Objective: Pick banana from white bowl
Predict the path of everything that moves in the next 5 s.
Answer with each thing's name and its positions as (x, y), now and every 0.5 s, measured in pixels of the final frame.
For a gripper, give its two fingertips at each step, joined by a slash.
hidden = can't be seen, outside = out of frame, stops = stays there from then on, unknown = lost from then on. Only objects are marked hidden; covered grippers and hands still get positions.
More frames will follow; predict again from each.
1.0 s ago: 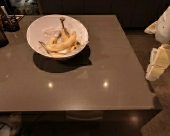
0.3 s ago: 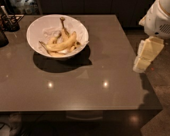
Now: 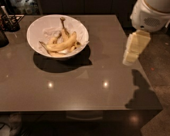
robot gripper: (127, 64)/(131, 18) (119, 59)/(119, 17) (113, 58)/(113, 16) (104, 55)/(103, 15) (94, 52)/(93, 14) (85, 49)/(84, 13) (75, 45)/(74, 12) (69, 46)/(69, 16) (66, 49)/(66, 20) (65, 49)/(65, 27) (65, 48)/(64, 34)

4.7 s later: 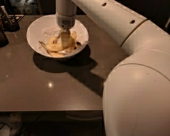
yellow banana: (61, 45) (61, 45) (61, 45) (61, 45) (61, 45) (62, 45) (63, 42) (64, 38) (65, 37) (69, 42) (73, 50)
robot gripper: (65, 48)/(65, 30) (65, 49)/(64, 35) (65, 50)/(64, 38) (65, 51)/(64, 41) (65, 51)/(64, 42) (65, 51)/(64, 42) (66, 49)/(65, 39) (67, 46)/(66, 36) (67, 45)/(67, 35) (70, 51)/(70, 39) (72, 61)/(73, 48)

